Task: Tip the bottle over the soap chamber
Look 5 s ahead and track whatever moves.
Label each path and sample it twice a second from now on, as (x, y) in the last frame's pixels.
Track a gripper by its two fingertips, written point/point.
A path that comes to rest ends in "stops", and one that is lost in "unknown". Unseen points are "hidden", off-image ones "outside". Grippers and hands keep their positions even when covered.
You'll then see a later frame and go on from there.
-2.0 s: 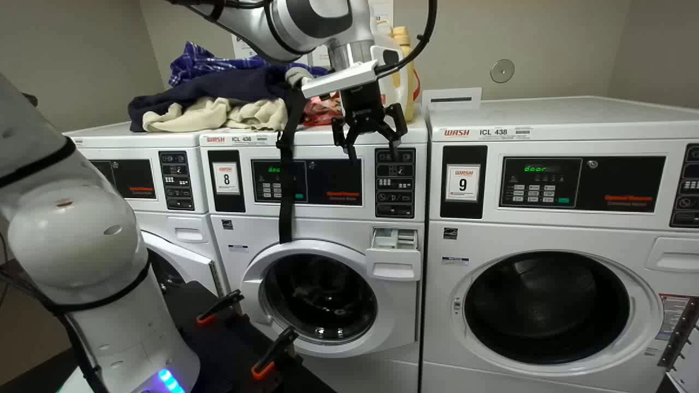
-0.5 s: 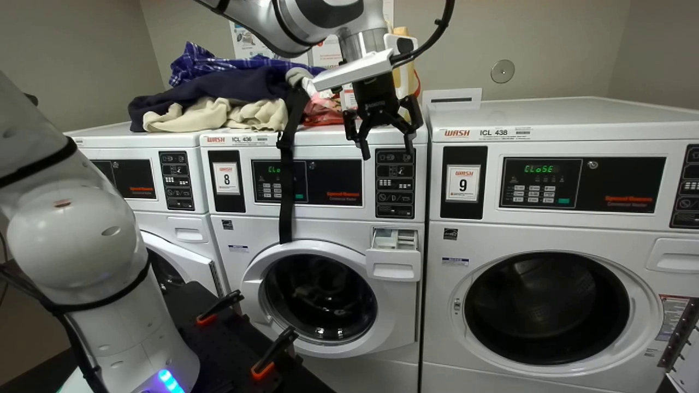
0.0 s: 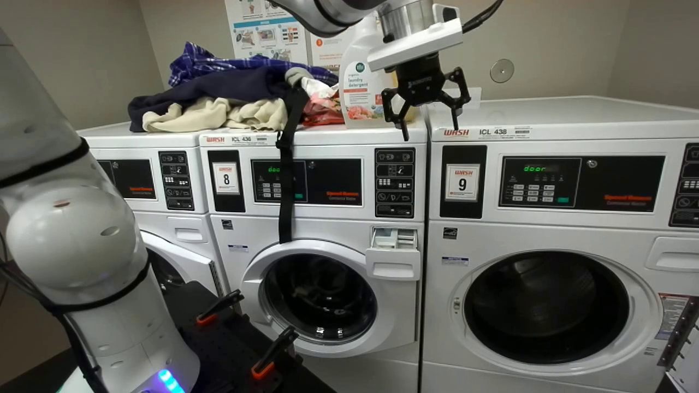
white laundry detergent bottle: (372, 76) (372, 76) (372, 76) (372, 76) (372, 76) (372, 76) (374, 76) (379, 75) (383, 74) (390, 77) (404, 95)
gripper: (454, 129)/(409, 140) (455, 105)/(417, 116) (454, 88)/(419, 97) (451, 73)/(415, 77) (436, 74)/(403, 77) (426, 75)/(395, 77) (422, 80)/(398, 81) (413, 80)/(405, 80) (415, 80)/(407, 80) (425, 77)/(417, 77) (446, 54)/(437, 55)

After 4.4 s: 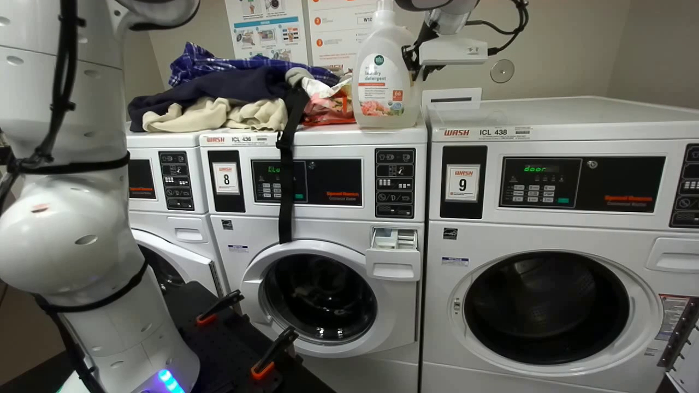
white laundry detergent bottle: (387, 73) (402, 92) (416, 110) (431, 130) (434, 159) (458, 177) (483, 195) (490, 187) (493, 178) (489, 171) (484, 163)
gripper: (422, 79)/(414, 79) (441, 58)/(431, 59) (468, 63)/(457, 65) (475, 123)/(464, 125) (475, 146)/(464, 150) (489, 148)/(479, 154) (506, 149)/(499, 157) (504, 145)/(500, 154) (483, 133)/(483, 141) (473, 129)/(476, 136) (462, 126)/(466, 133)

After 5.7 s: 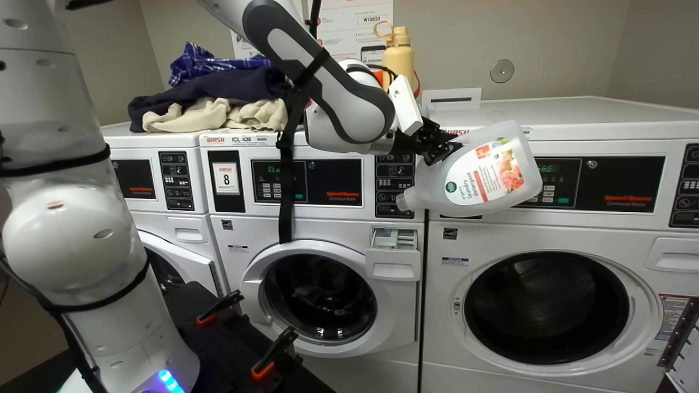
white laundry detergent bottle: (476, 172) (475, 176) (474, 185) (473, 197) (463, 206) (430, 206) (399, 193) (393, 132) (390, 55) (394, 32) (400, 32)
gripper: (453, 141)/(456, 148) (451, 147)/(454, 153) (453, 149)/(456, 156) (465, 158)/(467, 166) (475, 161)/(472, 170) (473, 170)/(466, 178) (428, 174)/(420, 179) (431, 114)/(421, 119) (434, 29)/(423, 33) outside (445, 25)/(435, 27)

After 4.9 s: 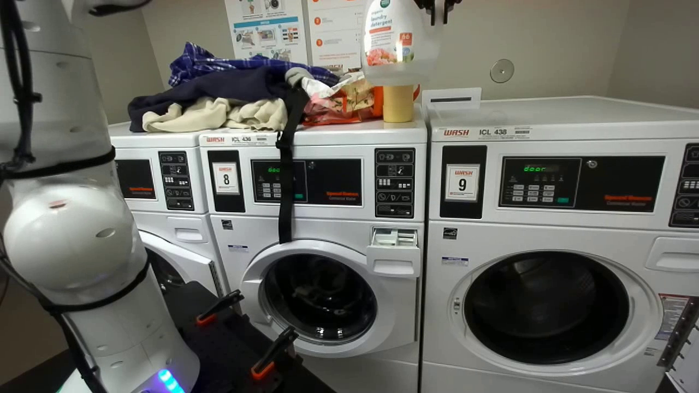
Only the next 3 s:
white laundry detergent bottle: (400, 29) (400, 46) (401, 60) (406, 69) stops
gripper: (444, 21)/(434, 23) (442, 43)/(433, 45) (441, 59)/(432, 60) (447, 70)/(438, 71) (451, 53)/(425, 56) (461, 45)/(422, 52) (463, 40)/(421, 51)

